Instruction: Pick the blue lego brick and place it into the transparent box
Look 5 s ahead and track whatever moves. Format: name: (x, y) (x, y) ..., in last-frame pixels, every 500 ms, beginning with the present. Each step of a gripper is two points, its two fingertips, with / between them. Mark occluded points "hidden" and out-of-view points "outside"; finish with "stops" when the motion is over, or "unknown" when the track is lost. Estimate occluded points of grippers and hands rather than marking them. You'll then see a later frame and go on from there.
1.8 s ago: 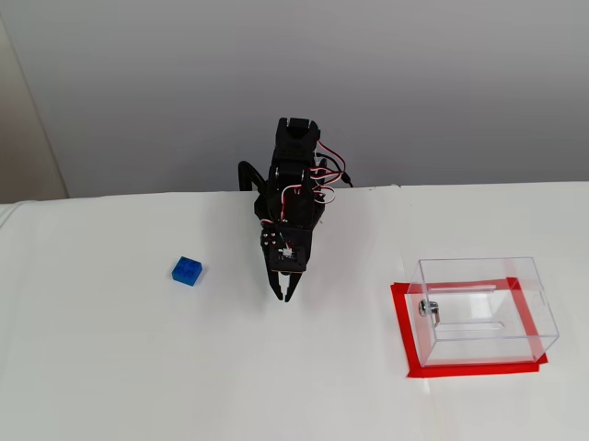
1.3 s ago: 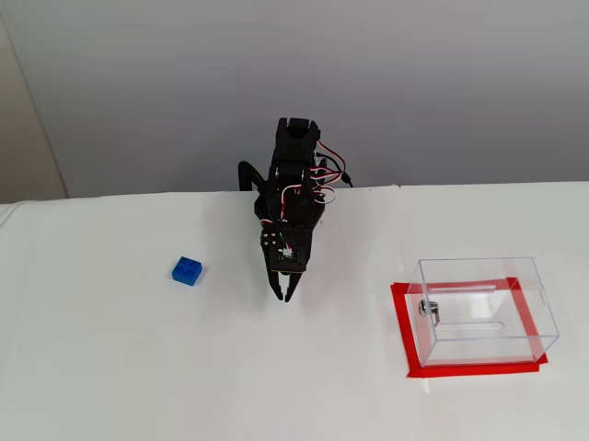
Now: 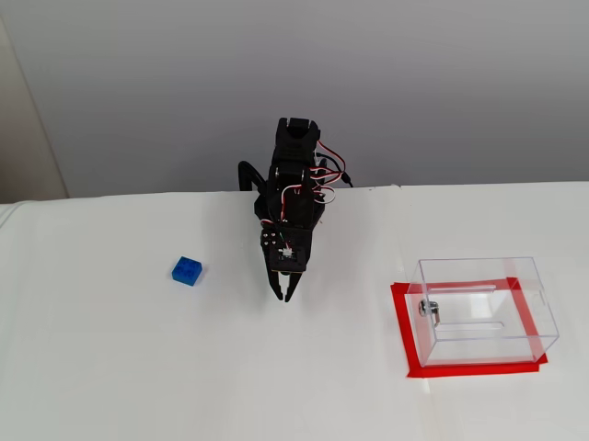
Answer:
black robot gripper: (281, 300)/(286, 301) (281, 300)/(286, 301) (281, 300)/(286, 301) (281, 300)/(286, 301) (281, 300)/(286, 301) (283, 300)/(288, 302) (295, 304)/(301, 306) (295, 311)/(301, 313) (294, 317)/(299, 319) (293, 308)/(299, 309) (286, 298)/(292, 299)

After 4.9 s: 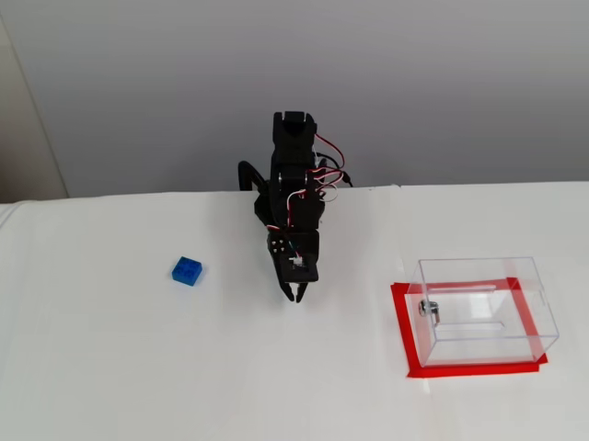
black robot gripper: (293, 300)/(298, 301) (261, 287)/(266, 289) (230, 273)/(234, 276) (205, 261)/(208, 265) (202, 257)/(205, 260) (194, 251)/(198, 256) (190, 253)/(196, 258) (187, 259)/(198, 265) (185, 264)/(199, 272) (174, 264)/(201, 274) (163, 260)/(200, 273)

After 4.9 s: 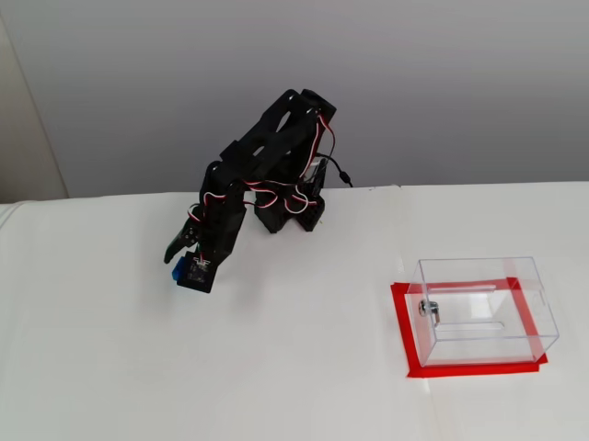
blue lego brick: (187, 271) (187, 271) (187, 271) (187, 271) (187, 271) (187, 271) (187, 271) hidden (183, 269) (192, 270) (238, 280)
black robot gripper: (166, 263)/(202, 275) (156, 251)/(195, 268) (158, 256)/(197, 271) (160, 263)/(199, 275) (162, 268)/(201, 277) (166, 267)/(201, 277) (170, 270)/(201, 277) (176, 271)/(201, 277) (174, 269)/(198, 279) (177, 270)/(204, 284) (221, 287)/(251, 294)

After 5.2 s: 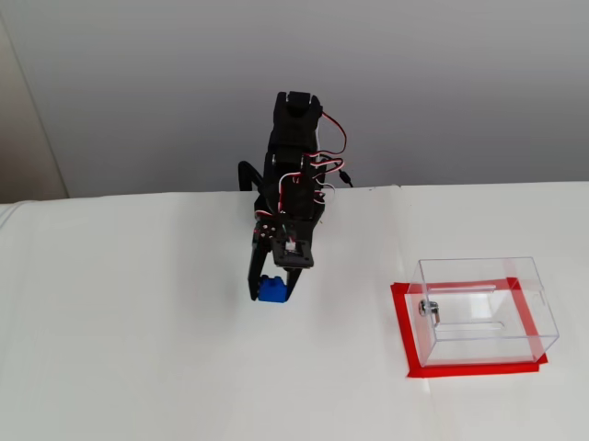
blue lego brick: (271, 289) (322, 277) (372, 266) (422, 254) (443, 265) (462, 274) (471, 285) (478, 329) (494, 331) stops
black robot gripper: (254, 300)/(285, 300) (308, 290)/(334, 284) (362, 281)/(382, 268) (416, 272)/(431, 252) (440, 283)/(451, 262) (461, 292)/(470, 270) (469, 296)/(479, 272) (459, 306)/(479, 274) (465, 300)/(479, 274) (474, 284)/(479, 273) (449, 277)/(453, 273)

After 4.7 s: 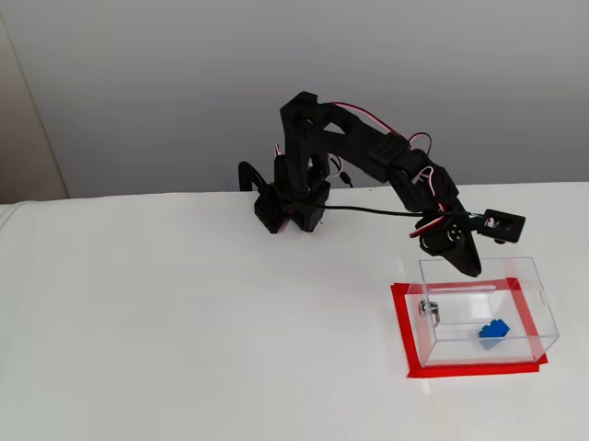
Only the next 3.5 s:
black robot gripper: (476, 277)/(480, 272) (430, 277)/(435, 273) (370, 268)/(376, 268) (319, 275)/(325, 276) (303, 294)/(309, 295) (287, 299)/(293, 301) (281, 299)/(287, 301) (281, 300)/(286, 302)

